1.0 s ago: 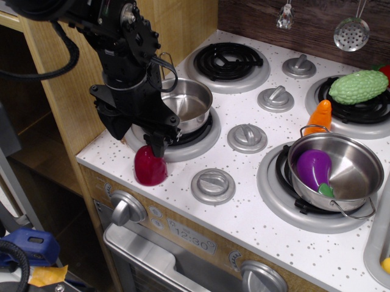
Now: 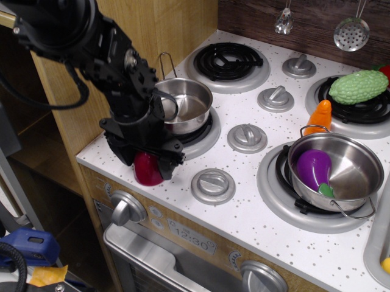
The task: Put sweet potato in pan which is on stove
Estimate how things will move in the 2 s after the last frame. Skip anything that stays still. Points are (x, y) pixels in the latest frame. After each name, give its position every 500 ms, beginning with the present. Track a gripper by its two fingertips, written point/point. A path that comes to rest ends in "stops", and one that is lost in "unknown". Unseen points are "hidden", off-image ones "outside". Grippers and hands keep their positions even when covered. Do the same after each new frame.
dark red toy sweet potato: (151, 165) (147, 163) (142, 132) (164, 105) (181, 87)
black robot gripper: (129, 165)/(167, 179) (129, 171)/(164, 184) (122, 142)/(160, 157) (147, 113)/(181, 129) (166, 94)/(197, 109)

